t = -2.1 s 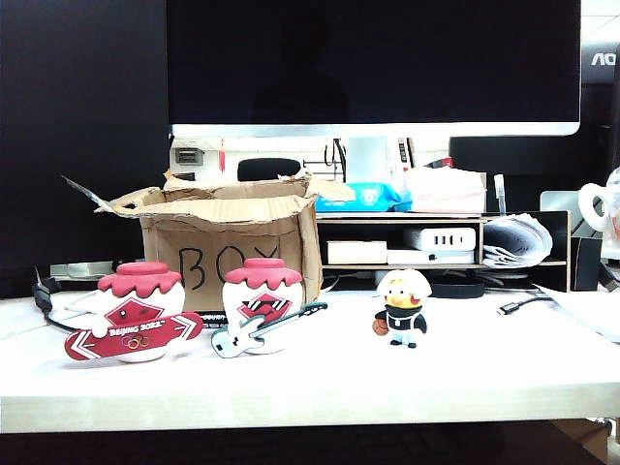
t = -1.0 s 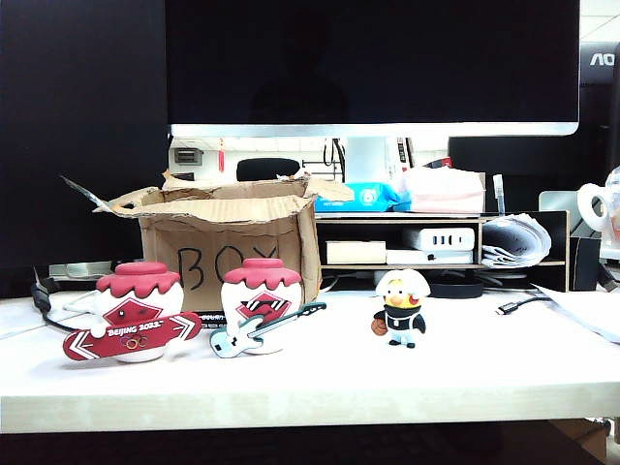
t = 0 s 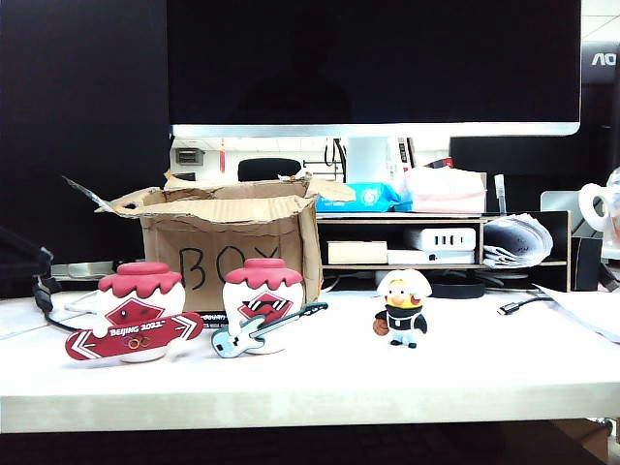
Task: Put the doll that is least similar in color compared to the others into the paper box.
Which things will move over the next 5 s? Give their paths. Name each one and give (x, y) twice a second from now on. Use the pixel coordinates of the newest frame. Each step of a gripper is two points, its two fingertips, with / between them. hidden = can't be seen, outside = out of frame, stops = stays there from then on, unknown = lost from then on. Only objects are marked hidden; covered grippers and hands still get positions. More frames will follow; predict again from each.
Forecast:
yellow chick doll with basketball: (402, 309) (402, 309) (402, 309) (402, 309) (402, 309) (402, 309) (402, 309) (404, 309) (404, 300) (379, 207) (321, 100)
robot's left gripper: (46, 253)/(46, 253) (26, 252)/(26, 252) (18, 251)/(18, 251) stops
robot's right gripper: outside outside outside (534, 169)/(535, 170) (411, 270)/(440, 265) (380, 270)/(429, 258) (381, 328)/(430, 309) (385, 329)/(409, 320) (388, 328)/(406, 321) (361, 224)/(380, 223) (292, 95)/(312, 99)

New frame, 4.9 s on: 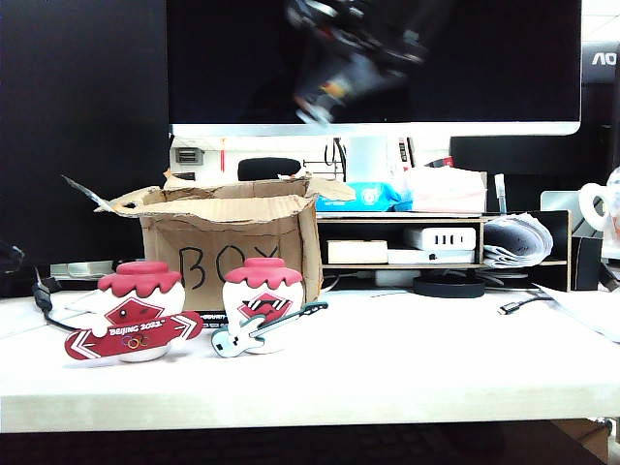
yellow chick doll with basketball: (328, 92) (275, 147) hidden hidden hidden hidden hidden hidden hidden hidden hidden
robot's left gripper: (18, 251)/(18, 251) (18, 251)/(18, 251) (18, 251)/(18, 251) outside outside outside stops
robot's right gripper: (301, 99)/(320, 103) (254, 154)/(275, 159) (250, 157)/(273, 162) (334, 110)/(335, 110) (406, 141)/(407, 141) (494, 125)/(495, 125) (512, 139)/(513, 139) (515, 133)/(516, 134) outside outside outside

